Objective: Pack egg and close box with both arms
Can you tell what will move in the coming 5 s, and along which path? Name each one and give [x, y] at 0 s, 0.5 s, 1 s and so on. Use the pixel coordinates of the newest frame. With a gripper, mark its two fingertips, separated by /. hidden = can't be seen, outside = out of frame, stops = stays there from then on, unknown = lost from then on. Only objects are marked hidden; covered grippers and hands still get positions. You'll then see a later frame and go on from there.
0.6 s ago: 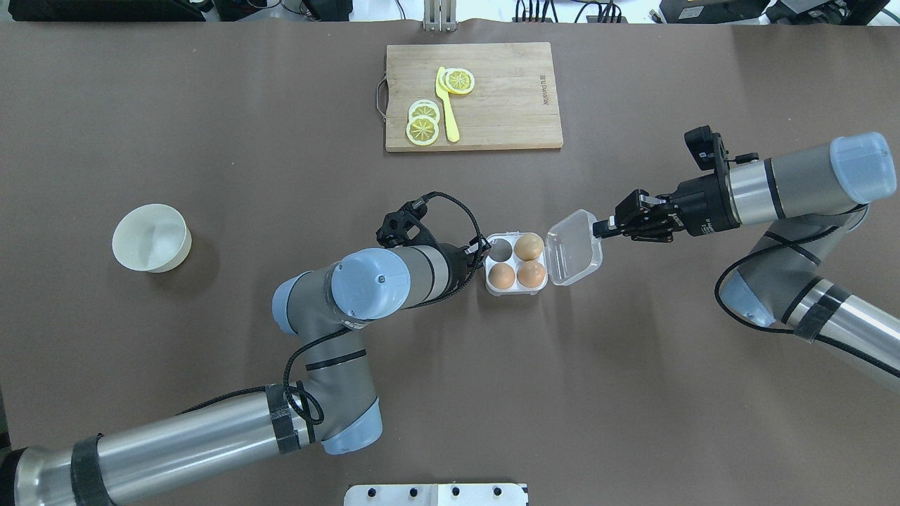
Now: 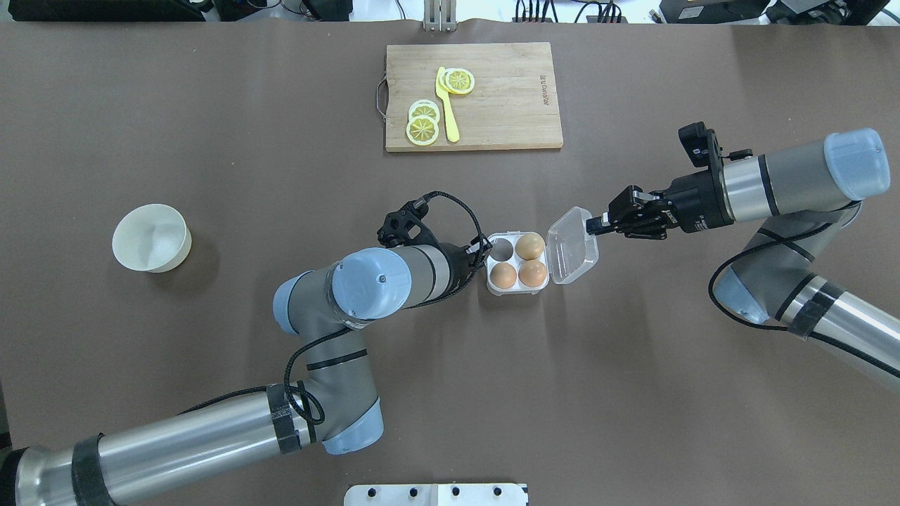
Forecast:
robot's right gripper: [587, 228]/[588, 229] [578, 226]/[578, 226] [559, 223]/[559, 224] [554, 222]/[555, 223] [548, 230]/[549, 230] [544, 235]/[544, 235] [538, 233]/[538, 233] [526, 236]/[527, 236] [516, 236]/[523, 242] [501, 236]/[520, 251] [499, 236]/[518, 252]

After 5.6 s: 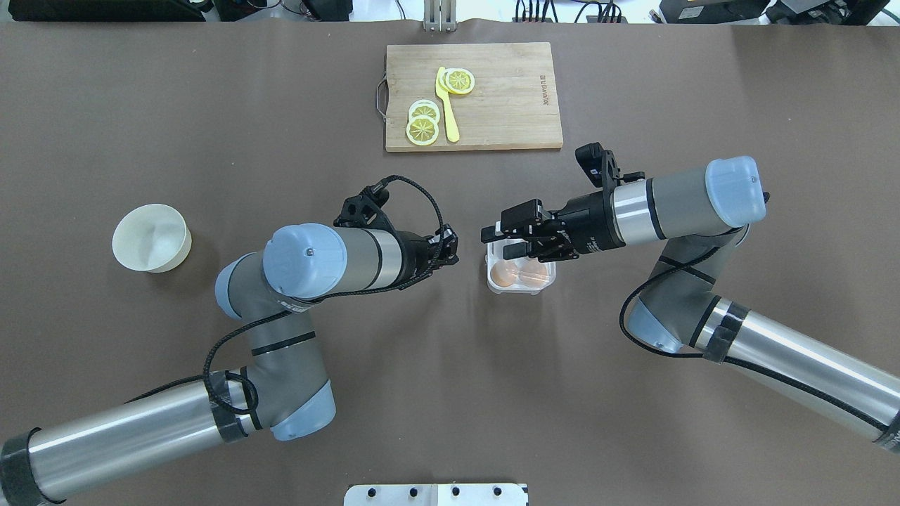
robot's left gripper: [456, 257]/[456, 257] [426, 249]/[426, 249] [417, 239]/[417, 239] [339, 168]/[343, 163] [241, 117]/[270, 75] [109, 75]/[145, 35] outside outside outside outside outside
robot's right gripper: [483, 237]/[503, 253] [449, 244]/[472, 260] [433, 240]/[458, 259] [400, 256]/[440, 286] [431, 218]/[476, 254] [580, 125]/[623, 146] [729, 127]/[784, 114] [843, 176]/[899, 153] outside outside outside

